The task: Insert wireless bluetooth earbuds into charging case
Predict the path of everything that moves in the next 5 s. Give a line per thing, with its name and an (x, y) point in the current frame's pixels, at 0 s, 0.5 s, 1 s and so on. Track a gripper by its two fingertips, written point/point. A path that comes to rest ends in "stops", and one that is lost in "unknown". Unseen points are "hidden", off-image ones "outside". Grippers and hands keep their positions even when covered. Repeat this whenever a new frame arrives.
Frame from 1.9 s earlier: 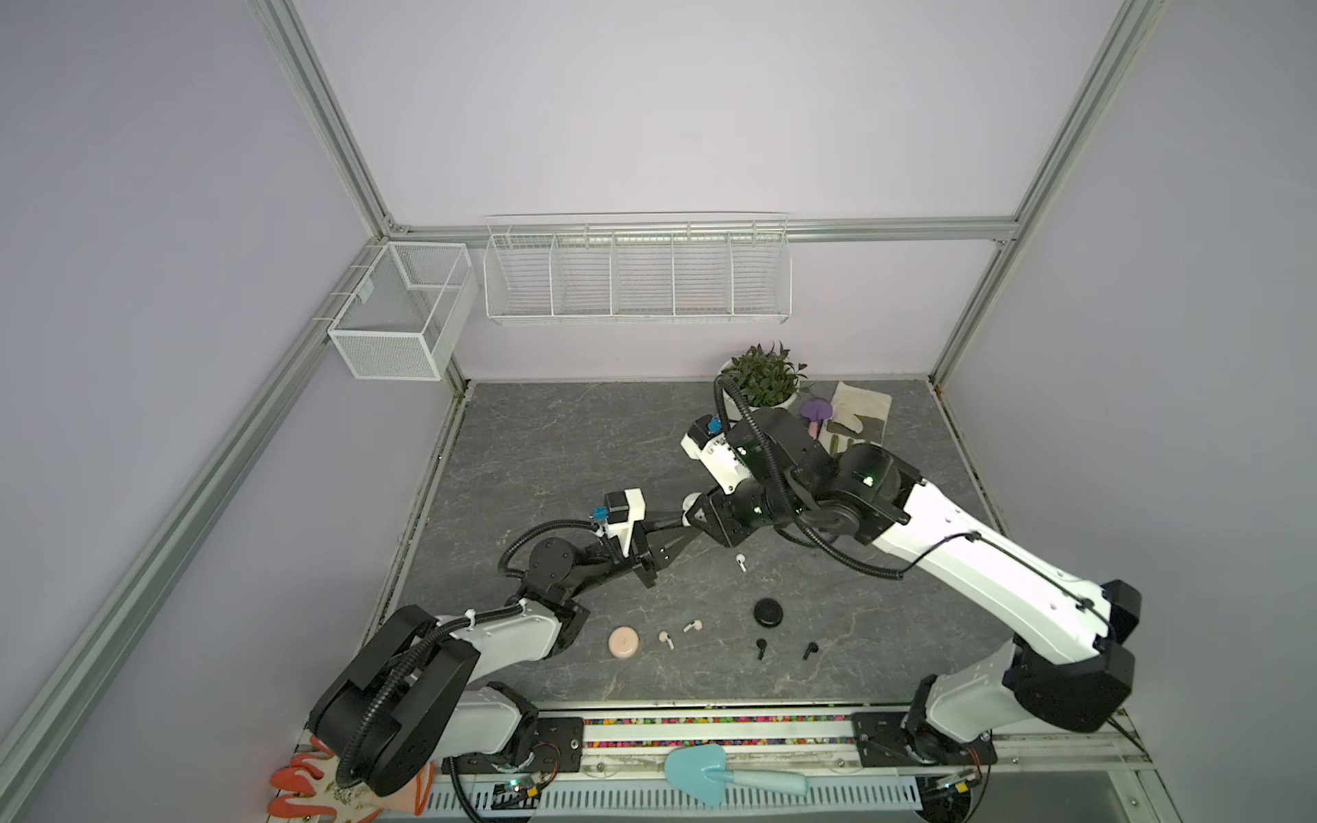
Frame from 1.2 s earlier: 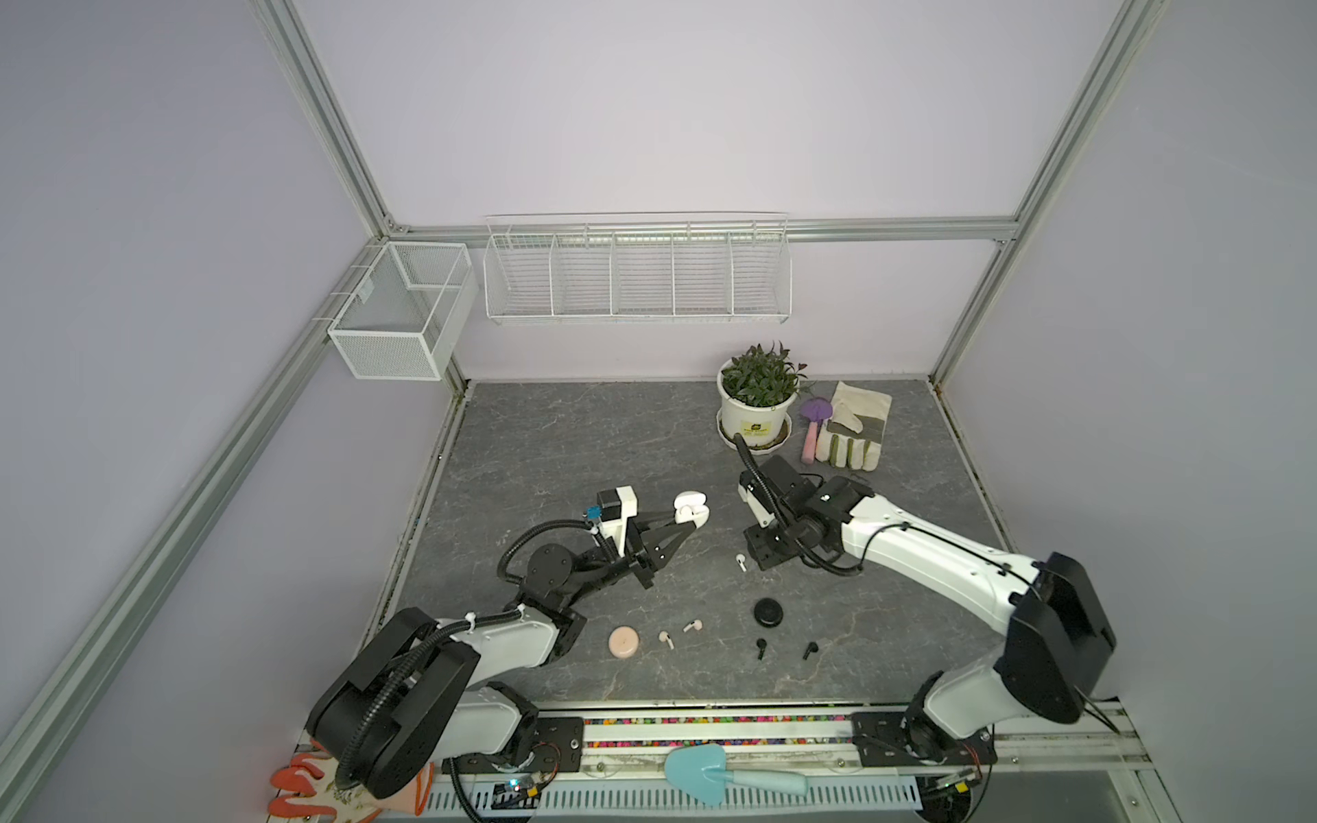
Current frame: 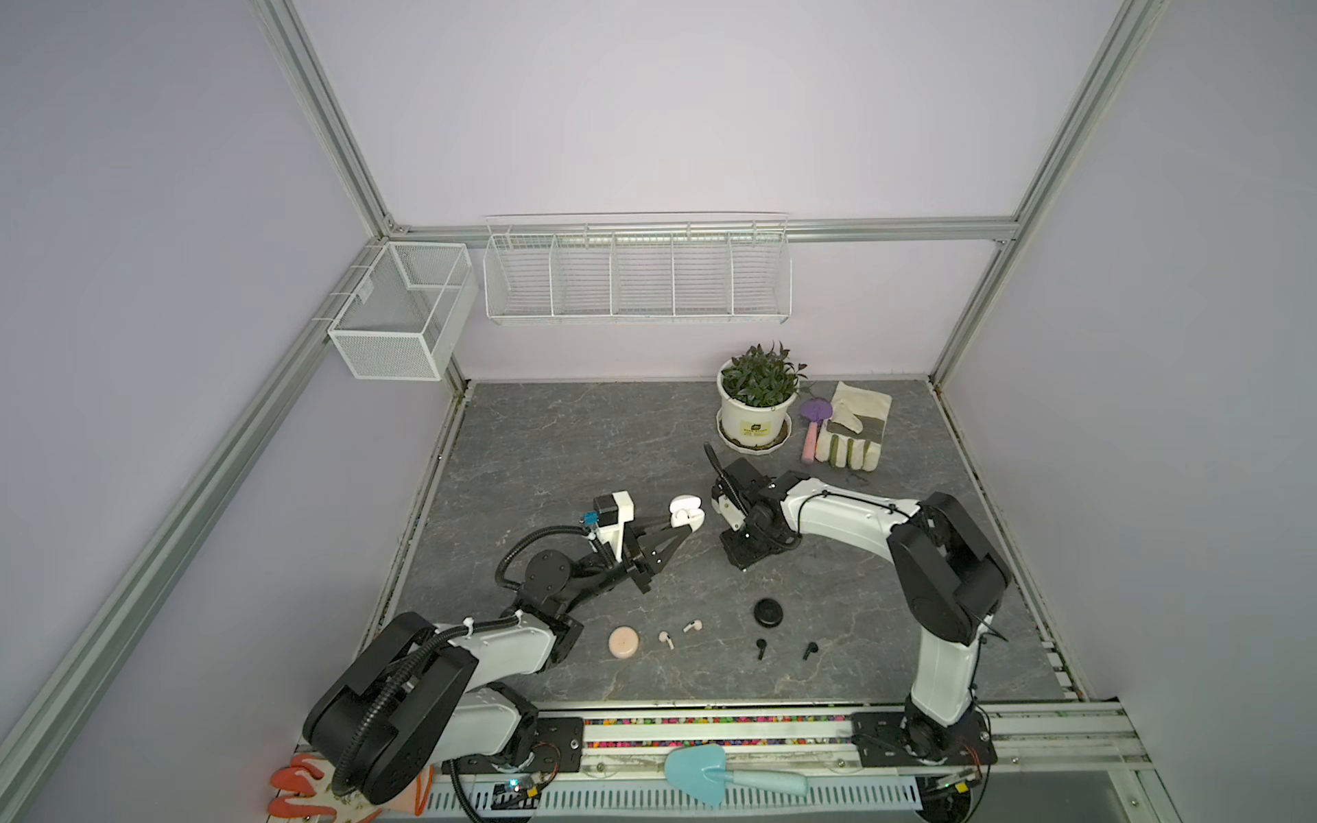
robot's right gripper: (731, 561)/(747, 553) (733, 560)/(745, 554) (734, 560)/(744, 555) (734, 557)/(744, 552) (732, 562)/(748, 555) (734, 564)/(746, 558) (734, 561)/(745, 556) (735, 561)/(745, 556) (739, 562)/(747, 558) (746, 542)/(755, 539) (763, 510)/(774, 509)

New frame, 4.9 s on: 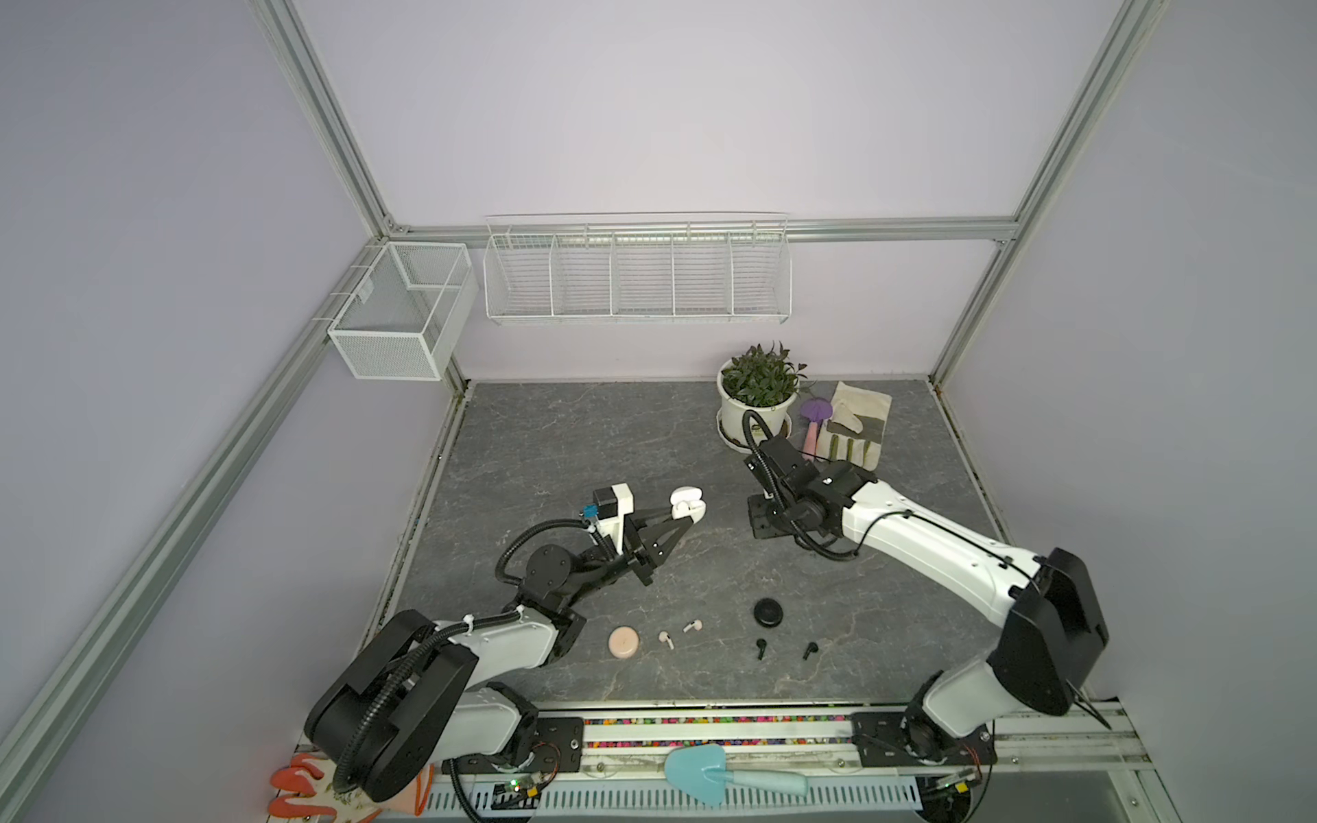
robot's right gripper: (761, 519)/(771, 517) (753, 472)/(764, 471) (725, 462)/(736, 459) (705, 466)/(716, 463) (703, 477)/(714, 475) stops

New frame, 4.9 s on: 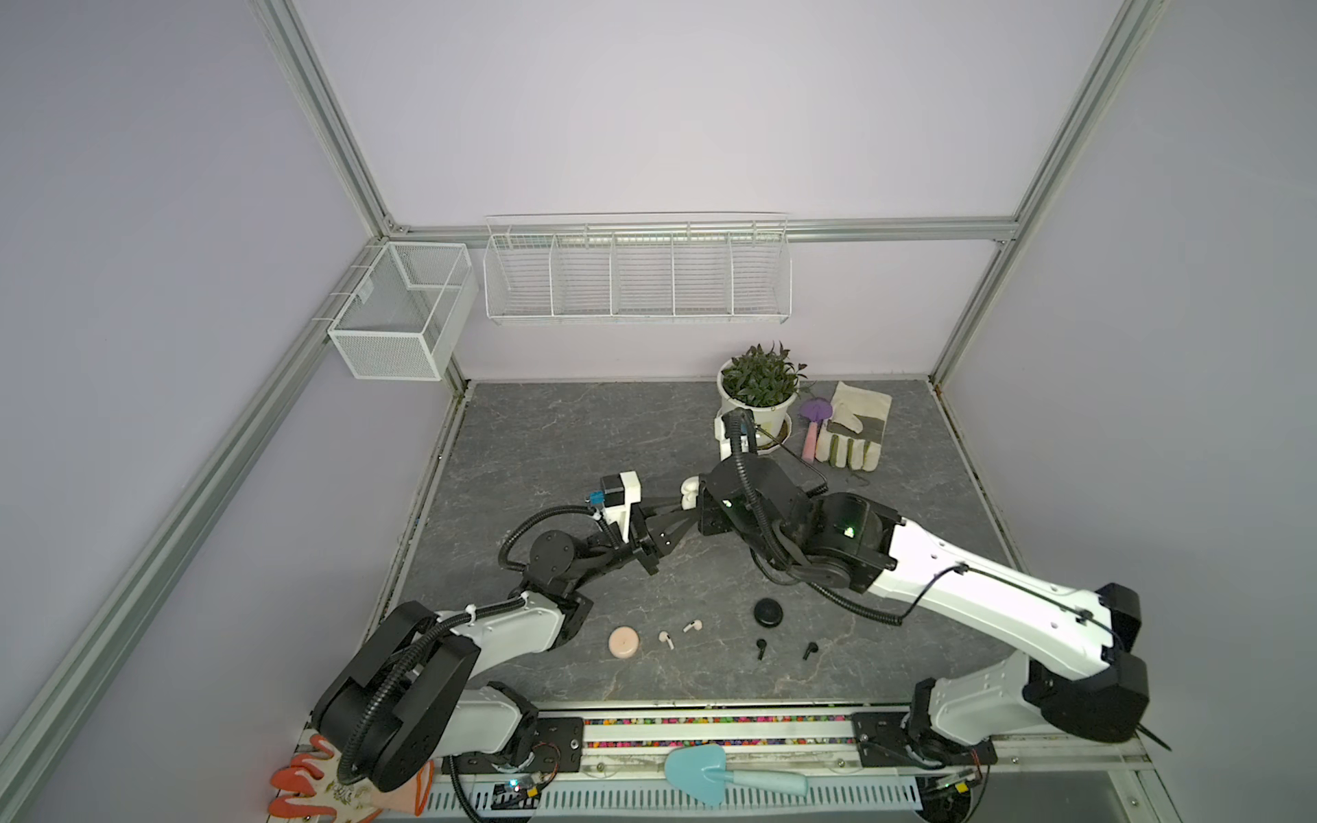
white charging case: (698, 494) (696, 496) (696, 498) (696, 498) (696, 498) (696, 498) (700, 512) (703, 520) stops
robot's left gripper: (695, 500)/(699, 510) (694, 501)/(698, 511) (693, 503)/(697, 513) (693, 503)/(697, 513) (693, 503)/(697, 513) (693, 504)/(697, 514) (700, 520)/(704, 531) (703, 525)/(705, 536) (703, 524)/(706, 535) (704, 523)/(707, 533) (711, 533)/(713, 544)
robot's right gripper: (700, 477)/(711, 475) (696, 477)/(708, 475) (698, 481)/(709, 480) (696, 484)/(707, 482) (693, 486)/(708, 484) (695, 481)/(728, 472) (697, 517)/(722, 492) (690, 521)/(706, 502) (694, 518)/(706, 502) (704, 523)/(717, 504) (699, 533)/(708, 517)

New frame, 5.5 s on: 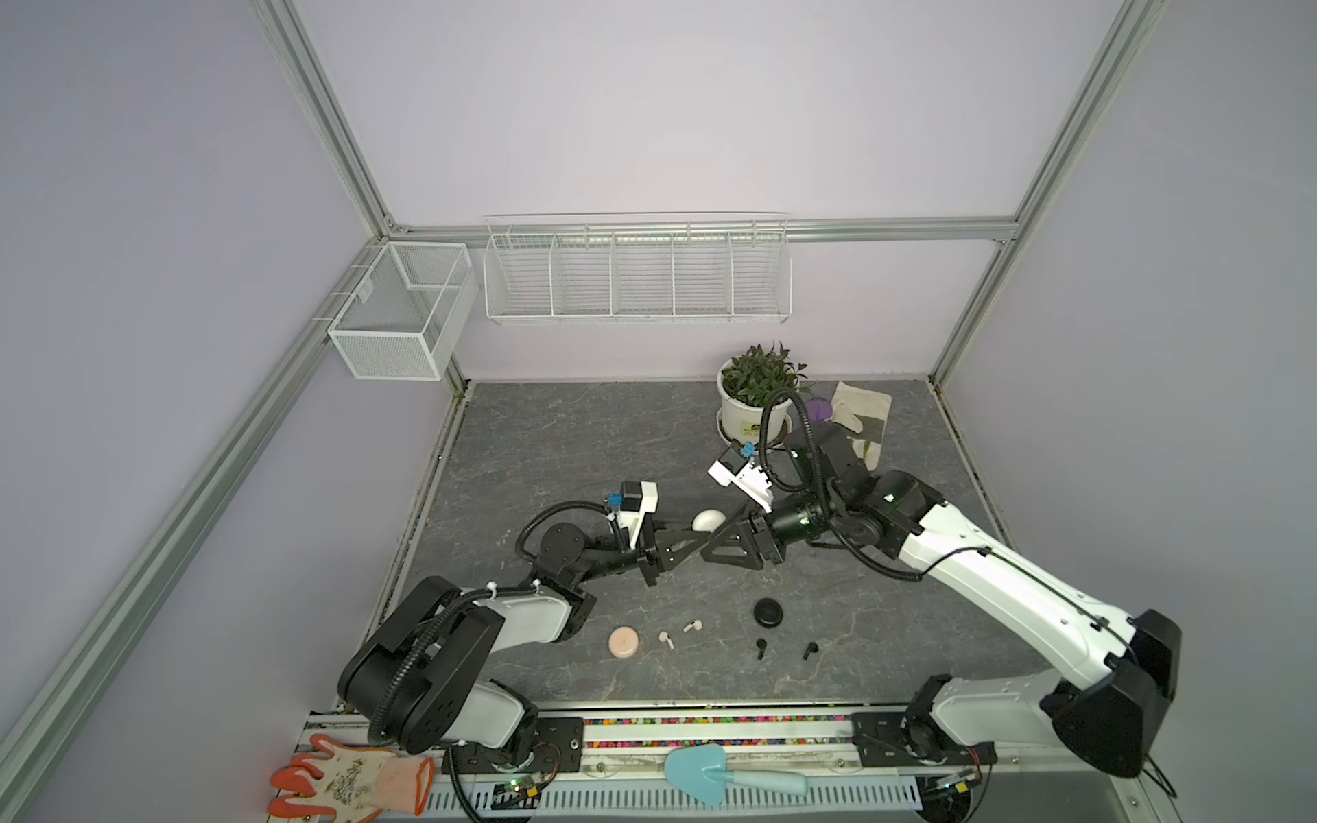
white charging case: (708, 525) (711, 533) (712, 539) (712, 541) (708, 531) (691, 489) (687, 495) stops
robot's left gripper: (706, 524)/(708, 534) (708, 533)/(710, 543) (710, 537)/(711, 548) (712, 543)/(712, 553) (706, 530)/(707, 538) (689, 491)/(694, 492) (685, 498)/(691, 495) (682, 506)/(689, 503) (675, 509)/(686, 505) stops
robot's right gripper: (703, 557)/(710, 542) (710, 535)/(719, 517) (710, 536)/(715, 526) (710, 541)/(714, 533) (709, 537)/(720, 520) (715, 517)/(736, 501) stops

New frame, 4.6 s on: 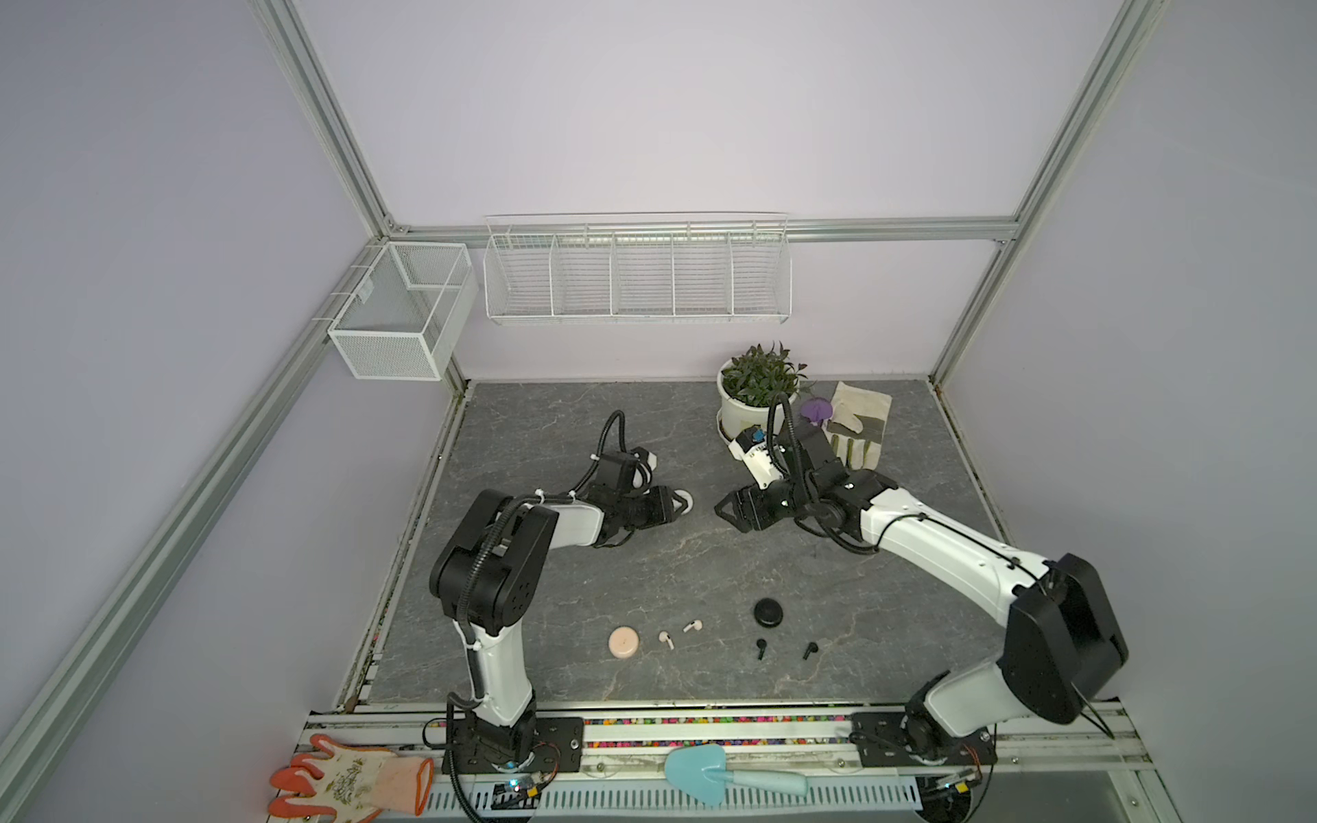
robot's left gripper: (669, 510)/(685, 506) (666, 505)/(684, 502) (667, 505)/(685, 501) (657, 516)/(676, 512) (616, 541)/(639, 533) (643, 555)/(666, 549) (656, 554)/(678, 549) (659, 552)/(681, 547) (660, 549)/(681, 544) (665, 538)/(684, 534) (711, 542)/(724, 548)
robot's right gripper: (716, 510)/(741, 498) (716, 510)/(741, 498) (716, 510)/(741, 498) (719, 514)/(744, 499) (708, 630)/(722, 593) (768, 625)/(809, 605) (758, 622)/(795, 605) (753, 619)/(782, 605) (754, 616)/(777, 606) (758, 585)/(782, 579) (750, 511)/(775, 514)

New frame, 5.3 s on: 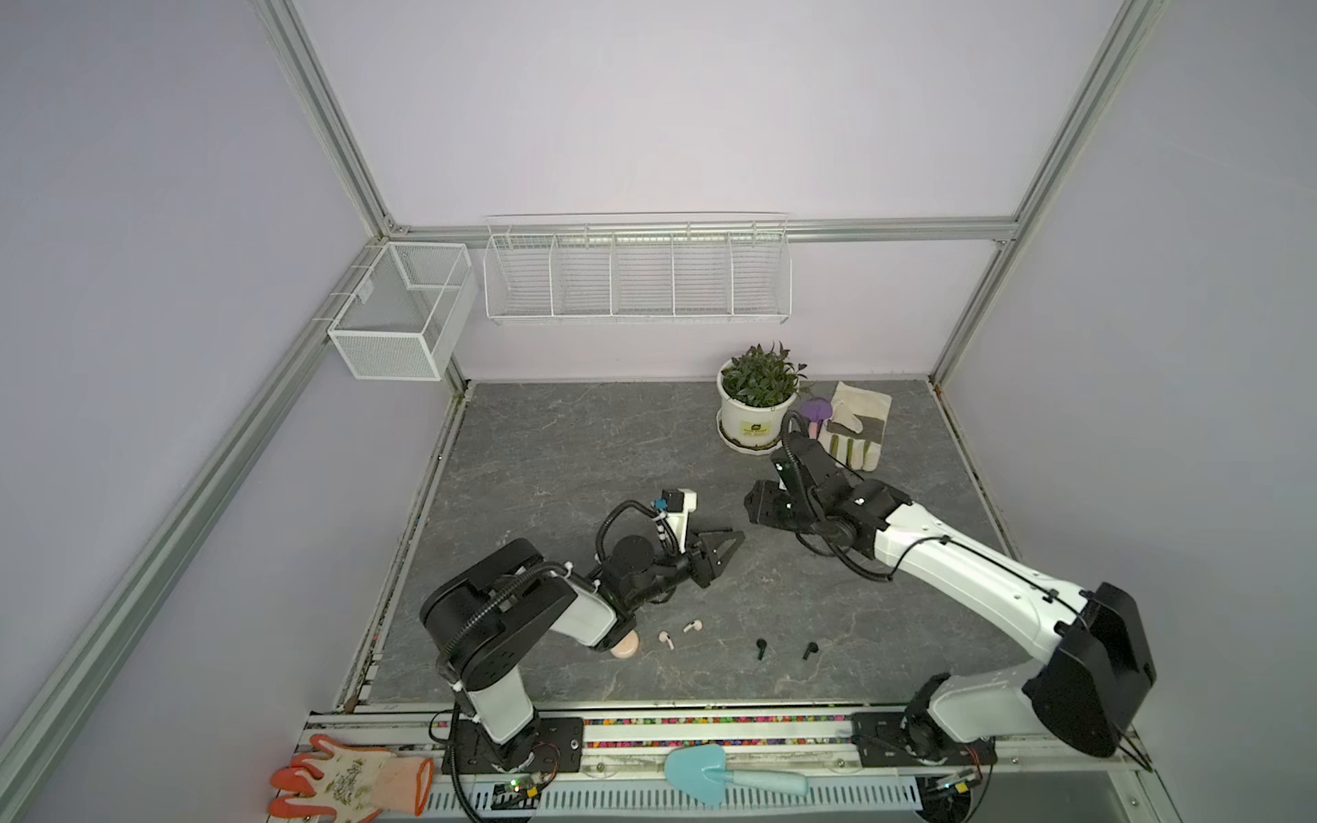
robot's left gripper: (731, 528)/(742, 535) (746, 508)/(758, 517) (755, 501)/(763, 506) (755, 499)/(760, 503) (742, 504)/(747, 508) (731, 519)/(735, 525) (733, 523)/(737, 530) (732, 523)/(736, 530) (733, 523)/(736, 530) stops
robot's right gripper: (747, 500)/(772, 506) (746, 492)/(770, 498) (741, 488)/(765, 495) (739, 486)/(765, 492) (749, 510)/(782, 482) (755, 544)/(774, 500) (744, 525)/(764, 484) (742, 513)/(763, 474) (743, 507)/(770, 464) (758, 484)/(790, 457) (752, 515)/(762, 499)

